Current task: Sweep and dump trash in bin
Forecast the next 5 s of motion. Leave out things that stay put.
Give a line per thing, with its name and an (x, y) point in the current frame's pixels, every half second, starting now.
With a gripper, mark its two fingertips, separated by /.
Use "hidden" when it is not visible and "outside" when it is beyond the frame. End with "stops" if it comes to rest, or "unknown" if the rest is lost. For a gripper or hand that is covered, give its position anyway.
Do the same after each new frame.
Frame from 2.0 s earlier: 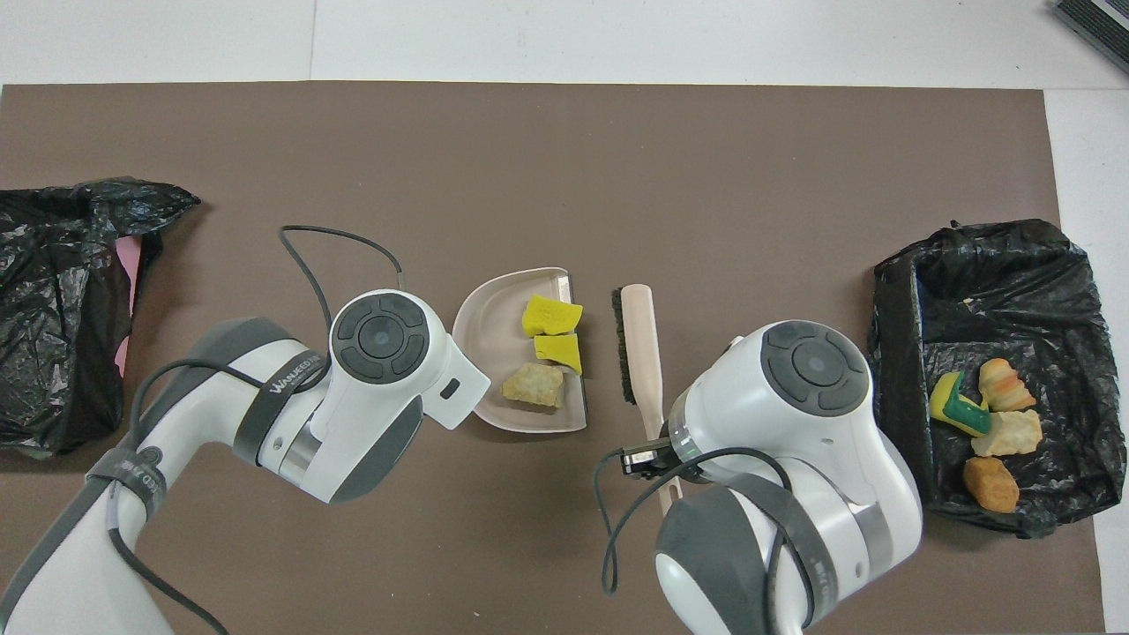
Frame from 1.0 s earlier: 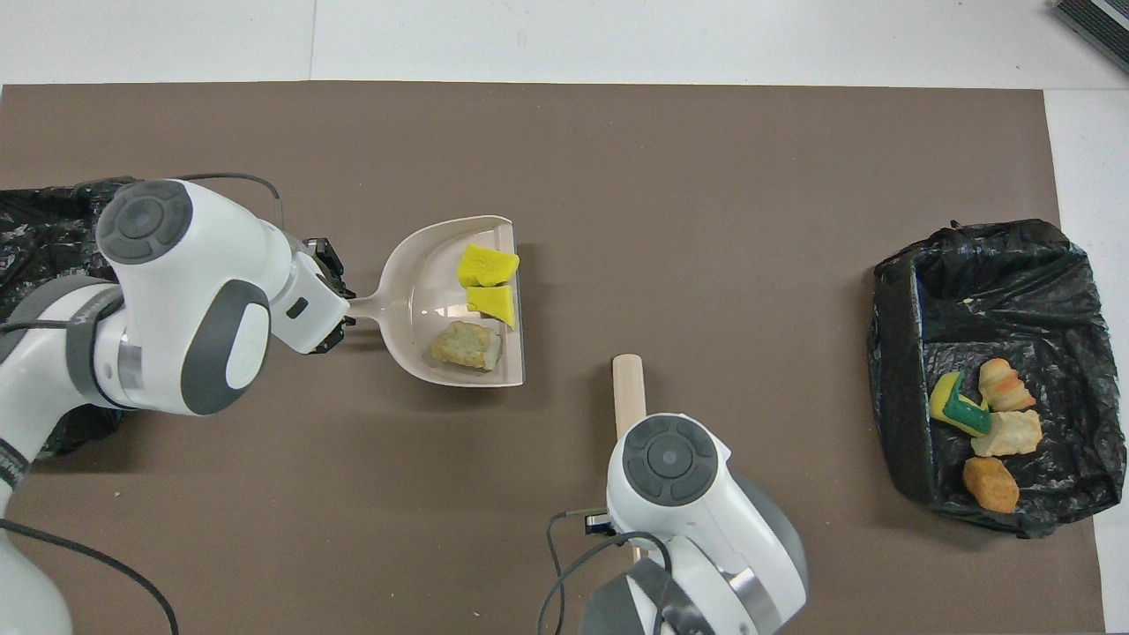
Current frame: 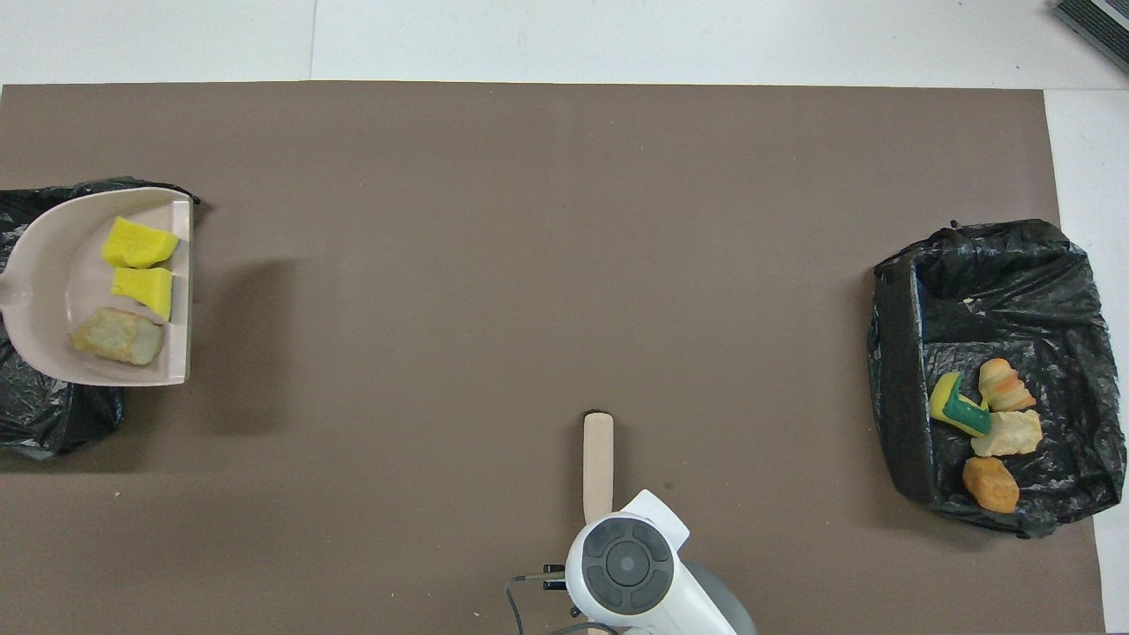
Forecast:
beige dustpan: (72, 286) (53, 286) hidden hidden hidden hidden hidden (76, 314) (189, 315) (341, 305) (506, 281)
yellow sponge piece: (139, 242) (118, 240) hidden hidden hidden hidden (5, 270) hidden hidden (5, 270) (5, 270)
yellow sponge piece: (145, 289) (122, 289) hidden hidden hidden hidden hidden hidden hidden hidden hidden
piece of bread: (118, 335) (99, 335) hidden hidden (35, 351) (35, 351) (35, 351) hidden hidden hidden (35, 351)
robot's left gripper: outside outside outside outside outside outside outside outside (204, 372)/(189, 349) (377, 370)/(356, 356) (522, 358)/(500, 352)
robot's right gripper: (611, 569)/(575, 569) (682, 442)/(611, 435) (775, 328)/(701, 325) (908, 281)/(828, 275) (1105, 298)/(1005, 296) outside/(1073, 336) outside/(1061, 335) outside/(1051, 335) stops

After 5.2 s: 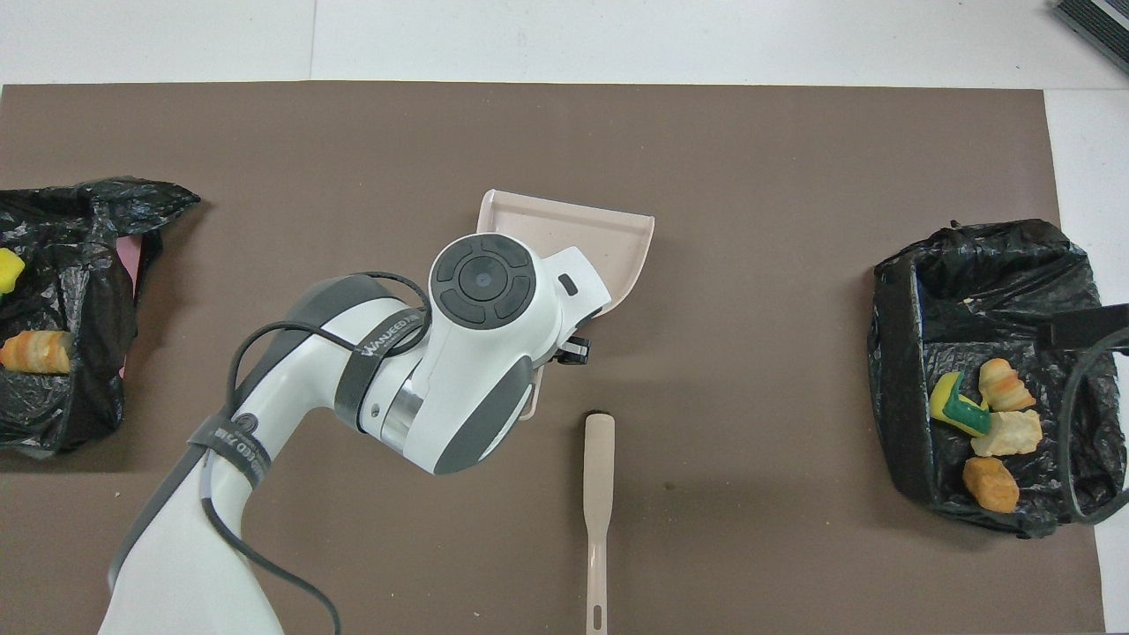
robot's left gripper: (547, 350)/(525, 345) (578, 329)/(557, 329) (587, 300)/(523, 303) (476, 240)/(407, 254) (340, 211)/(266, 216) (211, 219)/(133, 215) (152, 248)/(62, 250) (123, 292)/(25, 295) (118, 304)/(17, 307) stops

